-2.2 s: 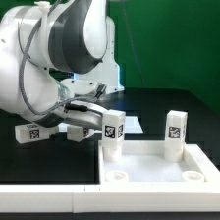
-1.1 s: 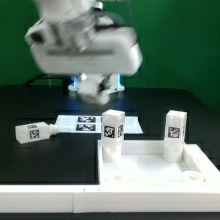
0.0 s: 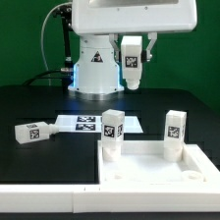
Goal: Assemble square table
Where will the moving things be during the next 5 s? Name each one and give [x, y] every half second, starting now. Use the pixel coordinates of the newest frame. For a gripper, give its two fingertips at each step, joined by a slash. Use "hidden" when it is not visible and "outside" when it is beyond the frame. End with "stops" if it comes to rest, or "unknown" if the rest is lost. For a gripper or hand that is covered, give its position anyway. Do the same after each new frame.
white table leg with tags: [132, 62] [141, 59] [158, 71] [169, 83] [177, 99] [189, 120] [193, 131] [196, 139] [199, 147] [197, 151] [194, 152]
gripper: [125, 62]/[141, 61] [136, 56]/[154, 56] [139, 62]/[158, 62] [158, 86]/[178, 85] [169, 102]/[188, 101] [171, 109]/[190, 109] [177, 130]/[196, 129] [183, 139]/[201, 139] [186, 147]/[204, 146] [185, 151]/[203, 151] [175, 148]/[213, 147]

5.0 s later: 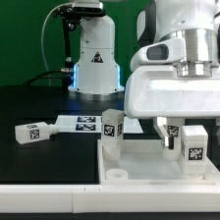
gripper: [175, 148]/[213, 147] [165, 144]/[210, 143] [178, 136]/outside [189, 137]/[210, 137] [188, 135]/[206, 138] [193, 135]/[202, 139] [183, 135]/outside [179, 138]/outside [192, 138]/[214, 139] [191, 137]/[207, 141] [191, 135]/[209, 141]

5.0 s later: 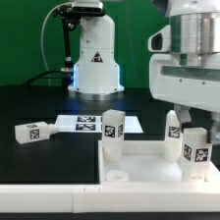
gripper: [191, 135]/[209, 141] [178, 133]/outside [176, 142]/outside [188, 142]/[208, 143] [194, 141]/[206, 146] [188, 140]/[218, 145] [176, 141]/outside [179, 141]/[217, 142] [187, 140]/[208, 143] [188, 140]/[197, 146] [187, 139]/[198, 147]

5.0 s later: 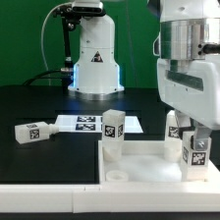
gripper: [187, 139]/[198, 147] [176, 140]/[216, 148] [173, 145]/[218, 144] [185, 144]/[206, 145] [185, 142]/[199, 147] [188, 141]/[193, 147] [181, 139]/[218, 149] [178, 142]/outside [189, 142]/[211, 144] [195, 140]/[205, 146] [198, 140]/[200, 146]

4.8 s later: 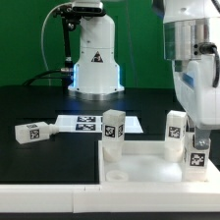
gripper: [197, 140]/[201, 146] [199, 140]/[196, 146] [198, 119]/[196, 126] [198, 121]/[197, 129] [154, 104]/[166, 105] [139, 103]/[157, 104] [106, 96]/[118, 97] [74, 104]/[82, 108] [57, 105]/[62, 110] [52, 109]/[58, 120] [47, 112]/[57, 122]

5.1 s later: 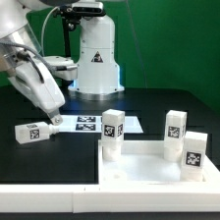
gripper: [43, 114]/[55, 122] [34, 115]/[48, 121] [21, 117]/[32, 124] [25, 120]/[35, 130] [28, 122]/[35, 129] [33, 120]/[34, 121] [39, 97]/[39, 97] [32, 102]/[35, 106] [29, 106]/[37, 114] [32, 122]/[39, 135] [33, 125]/[37, 133]

